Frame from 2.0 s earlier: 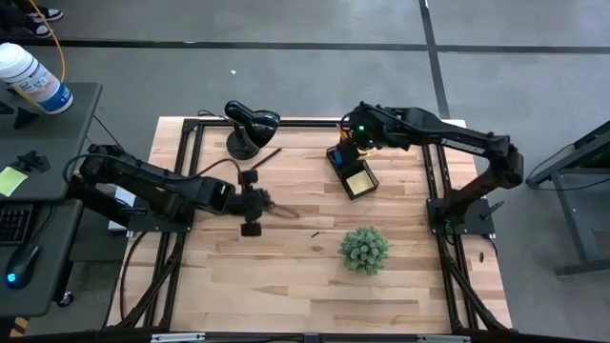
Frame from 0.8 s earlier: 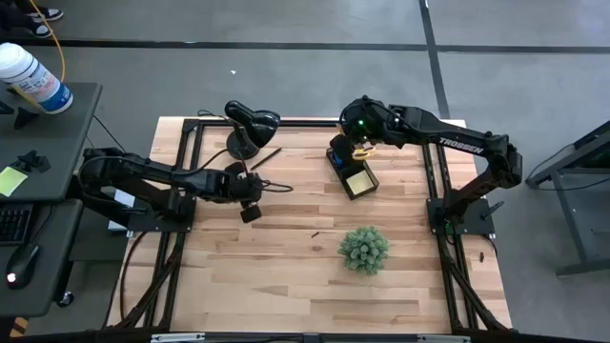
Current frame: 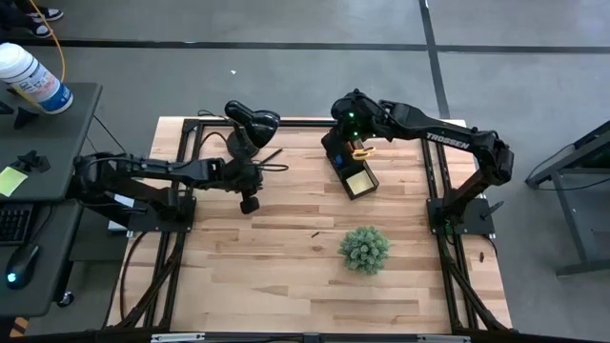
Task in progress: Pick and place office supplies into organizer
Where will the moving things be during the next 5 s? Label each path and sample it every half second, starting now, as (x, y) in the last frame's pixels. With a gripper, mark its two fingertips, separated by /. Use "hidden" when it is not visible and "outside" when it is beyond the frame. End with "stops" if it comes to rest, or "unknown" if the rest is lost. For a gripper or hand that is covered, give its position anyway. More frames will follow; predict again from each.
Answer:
dark pencil: (266, 159) (266, 159) (266, 159) (266, 159) (266, 159) (267, 160) (267, 160) (268, 161) (269, 161) (272, 167) (286, 168)
robot's left gripper: (261, 185)/(262, 187) (260, 177)/(262, 182) (248, 169)/(255, 178) (253, 168)/(258, 178) (251, 168)/(257, 176) (248, 167)/(255, 174) (252, 166)/(258, 174) (253, 167)/(259, 173) (256, 172)/(257, 172) (260, 175)/(260, 175) (272, 177)/(272, 177)
robot's right gripper: (327, 132)/(328, 132) (342, 108)/(343, 108) (346, 98)/(347, 98) stops

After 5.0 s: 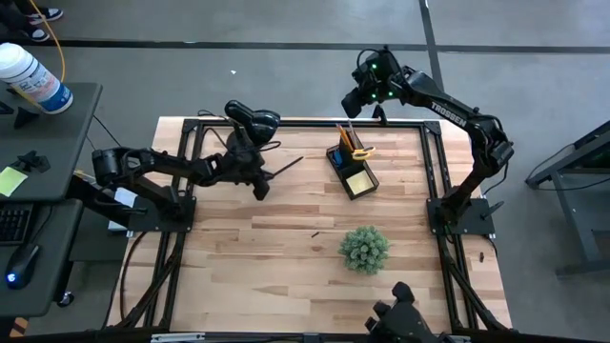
dark pencil: (286, 168) (308, 175) (322, 151) (330, 118) (328, 103) (328, 103) (334, 102) (347, 93) (353, 129) (353, 141) (350, 142)
robot's left gripper: (272, 177)/(272, 177) (291, 184)/(291, 184) (307, 161)/(307, 161) (317, 131)/(317, 131) (317, 113)/(317, 113) (318, 114)/(318, 114) (319, 117)/(319, 117) (317, 124)/(317, 124) stops
robot's right gripper: (344, 96)/(345, 96) (358, 94)/(359, 94) (357, 108)/(357, 108) (347, 108)/(346, 107) (343, 98)/(336, 90) (330, 101)/(326, 95) (328, 94)/(327, 93) (344, 70)/(344, 69) (343, 111)/(344, 111) (348, 133)/(349, 132) (343, 134)/(347, 130)

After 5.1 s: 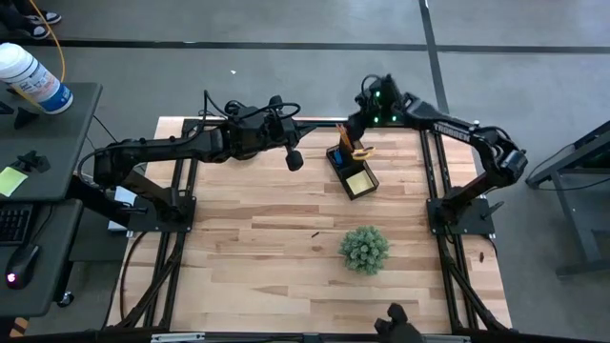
robot's left gripper: (316, 126)/(316, 126) (317, 135)/(317, 135) (319, 170)/(319, 170) (281, 177)/(281, 177) (245, 178)/(245, 178) (243, 188)/(243, 188) (248, 197)/(248, 197) (246, 202)/(246, 202) stops
robot's right gripper: (342, 126)/(346, 122) (337, 120)/(339, 113) (320, 173)/(320, 173) (341, 169)/(341, 169) (338, 168)/(338, 168) (338, 166)/(338, 166) (337, 166)/(337, 166) (341, 168)/(341, 168) (375, 161)/(375, 161) (394, 160)/(394, 160) (393, 182)/(392, 182)

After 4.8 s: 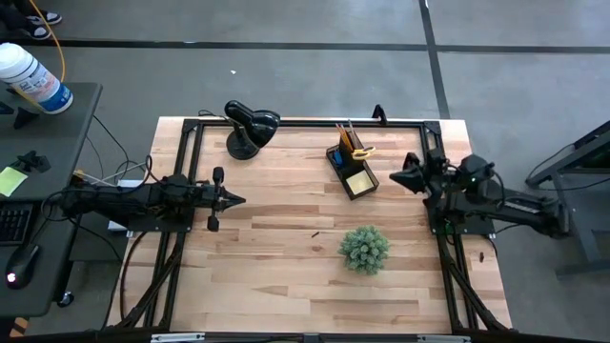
robot's right gripper: (389, 174)/(389, 174) (398, 177)/(398, 177) (408, 189)/(408, 189) (383, 202)/(383, 202) stops

